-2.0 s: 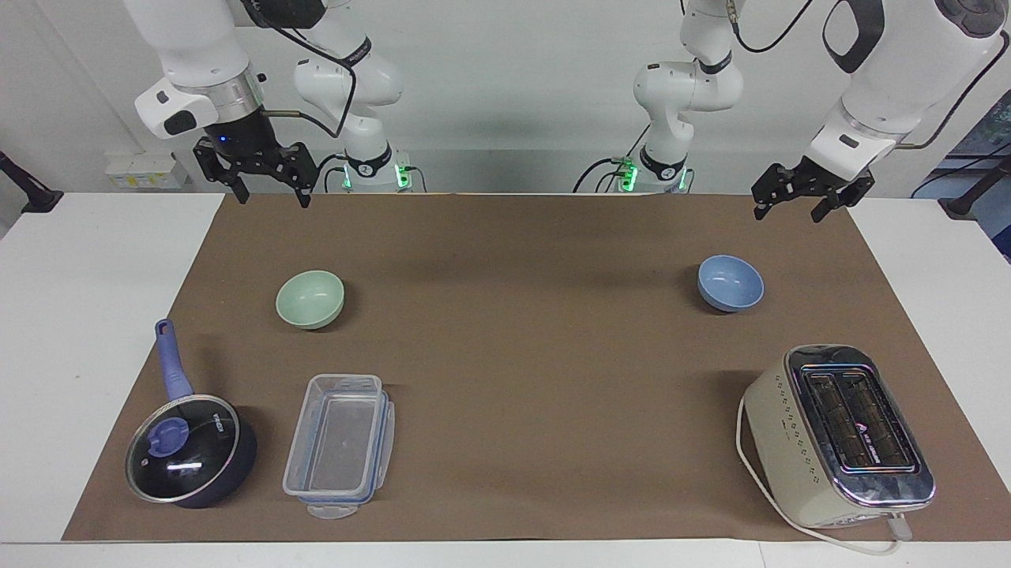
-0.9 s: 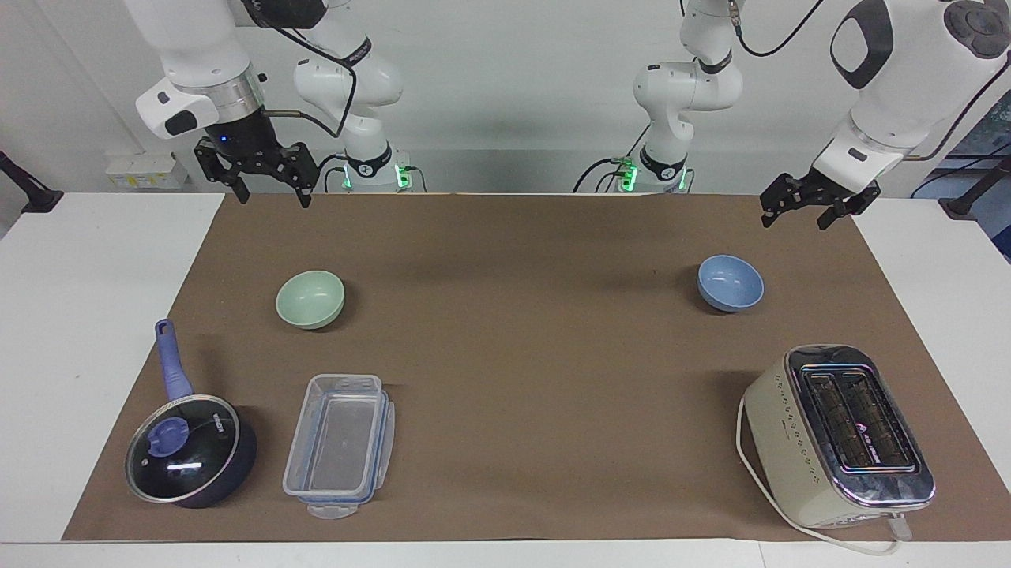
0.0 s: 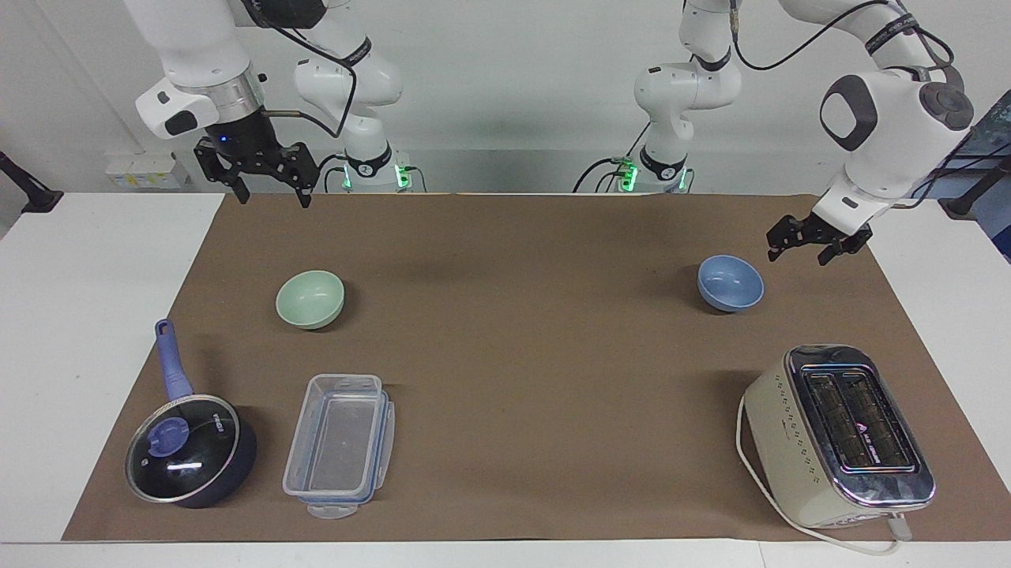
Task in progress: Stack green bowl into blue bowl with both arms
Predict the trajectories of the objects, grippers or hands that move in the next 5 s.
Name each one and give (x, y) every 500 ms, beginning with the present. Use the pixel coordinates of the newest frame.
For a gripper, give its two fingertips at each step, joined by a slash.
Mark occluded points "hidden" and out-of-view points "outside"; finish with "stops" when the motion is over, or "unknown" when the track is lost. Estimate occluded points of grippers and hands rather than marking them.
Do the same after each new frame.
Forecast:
blue bowl: (730, 284) (730, 284) (730, 284) (727, 287) (715, 270) (655, 266) (572, 272) (535, 277) (526, 279) stops
robot's left gripper: (771, 258)/(817, 261) (753, 276)/(796, 279) (735, 290)/(772, 292) (752, 290)/(754, 290) (758, 269)/(760, 269) (682, 270)/(685, 270) (596, 274)/(598, 274) (551, 278)/(554, 278) (563, 286)/(597, 284) (644, 292)/(688, 291) (727, 263)/(774, 266)
robot's right gripper: (248, 200)/(305, 204) (248, 200)/(305, 204) (248, 200)/(305, 204) (248, 200)/(305, 204) (248, 200)/(305, 204) (247, 200)/(304, 204) (245, 200)/(302, 204) (233, 203)/(289, 209) (223, 227)/(279, 229) (228, 279)/(278, 279) (253, 308)/(298, 307)

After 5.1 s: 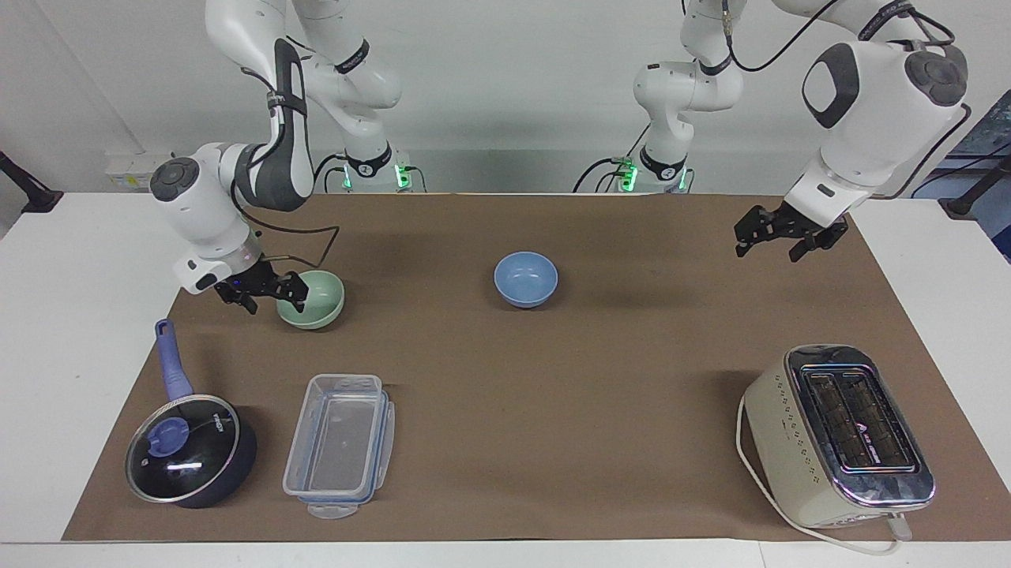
green bowl: (310, 300) (310, 300) (313, 299) (315, 296) (332, 283) (386, 264) (472, 250) (515, 250) (523, 260) (526, 271) (526, 274)
robot's left gripper: (739, 254)/(788, 258) (757, 234)/(809, 238) stops
robot's right gripper: (257, 311)/(300, 309) (264, 316)/(304, 314) (274, 317)/(296, 315) (288, 303)/(289, 303) (288, 287)/(290, 287) (355, 270)/(357, 269) (446, 250)/(448, 249) (482, 256)/(484, 256) (493, 267)/(495, 267) (494, 275)/(496, 275) (494, 278)/(495, 277)

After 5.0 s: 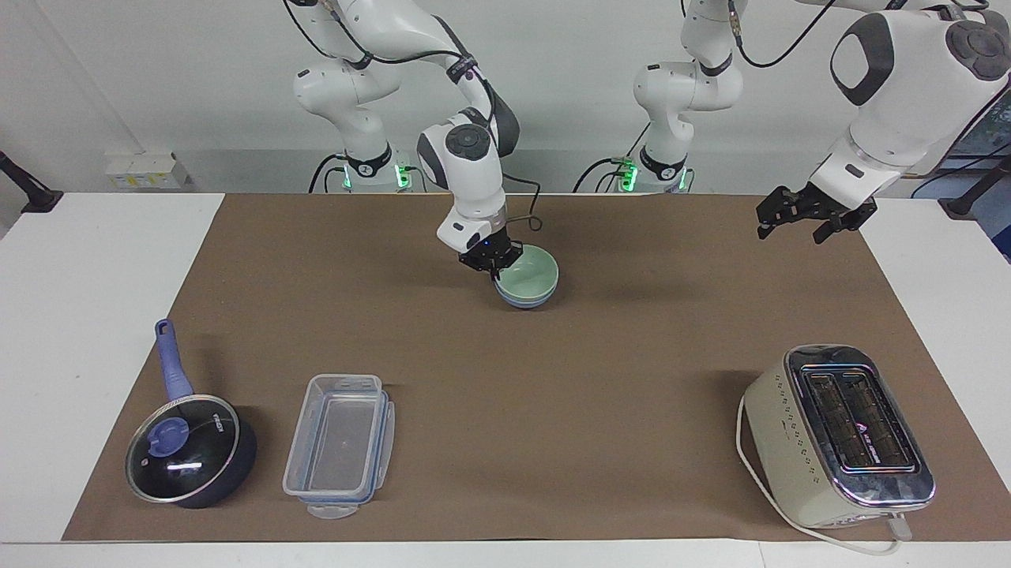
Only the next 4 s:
robot's right gripper: (494, 278)/(496, 278) (492, 281)/(502, 280) (469, 277)/(512, 272) (385, 258)/(434, 256) (274, 240)/(328, 243) (233, 199)/(291, 205) (236, 198)/(293, 205) (241, 193)/(297, 200) (242, 193)/(298, 200)

